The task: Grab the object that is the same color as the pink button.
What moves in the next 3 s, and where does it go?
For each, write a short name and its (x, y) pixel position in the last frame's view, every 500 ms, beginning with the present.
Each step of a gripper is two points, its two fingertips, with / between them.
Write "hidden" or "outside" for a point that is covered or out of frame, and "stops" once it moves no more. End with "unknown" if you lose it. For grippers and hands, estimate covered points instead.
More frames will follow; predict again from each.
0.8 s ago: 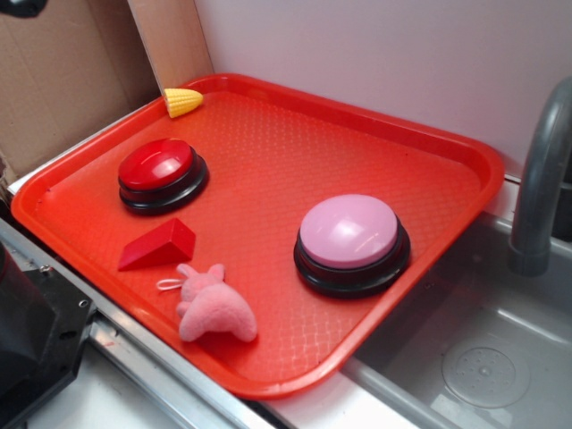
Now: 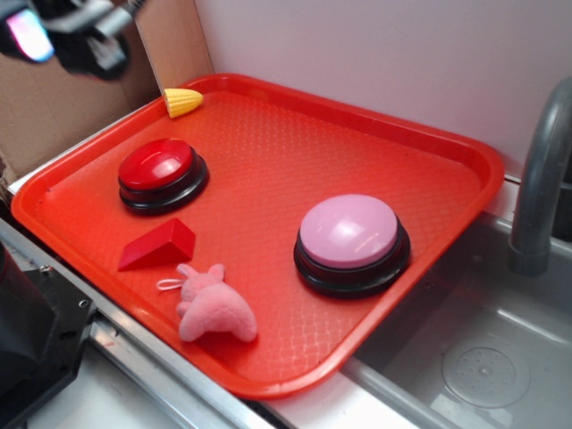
pink plush bunny: (213, 306) (213, 306) (213, 306) (213, 307) (209, 298) (196, 252) (177, 174)
robot's right gripper: (55, 70)/(113, 81) (139, 167)/(213, 182) (176, 274)/(252, 290) (198, 315)/(274, 338) (202, 327)/(262, 345) (196, 267)/(247, 280) (162, 128)/(206, 127)

